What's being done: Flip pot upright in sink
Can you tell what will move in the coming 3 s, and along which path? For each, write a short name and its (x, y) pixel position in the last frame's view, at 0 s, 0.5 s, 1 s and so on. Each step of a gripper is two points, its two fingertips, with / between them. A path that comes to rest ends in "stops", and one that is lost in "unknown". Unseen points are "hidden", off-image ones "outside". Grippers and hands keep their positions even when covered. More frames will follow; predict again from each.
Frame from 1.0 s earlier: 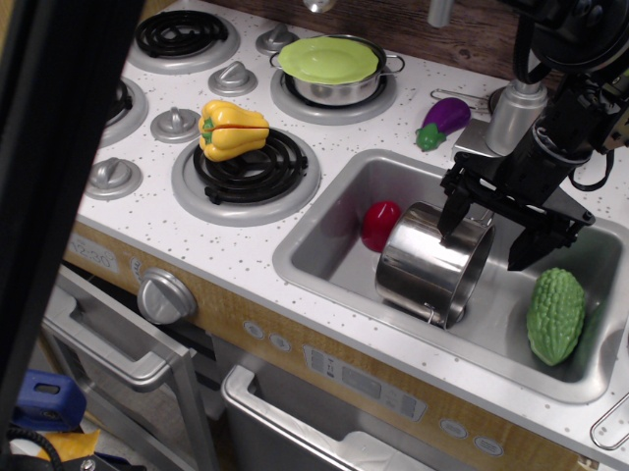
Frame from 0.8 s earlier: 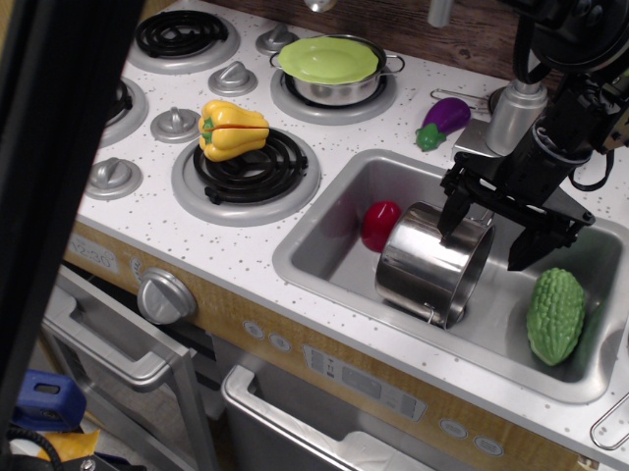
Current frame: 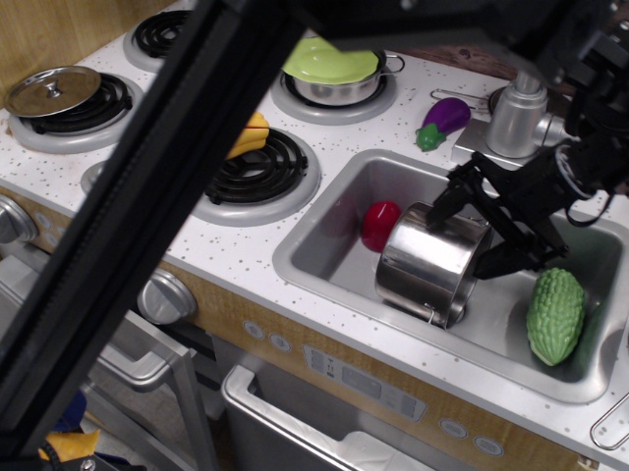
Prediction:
stainless steel pot: (434, 265) (430, 264) (422, 263) (444, 264) (449, 264) (420, 256) (401, 251)
black robot gripper: (429, 221)/(477, 275) (439, 226)/(472, 264) (436, 226)/(452, 243) (437, 217)/(451, 229) (420, 212)/(434, 221) (378, 219)/(406, 234) (370, 214)/(426, 243)

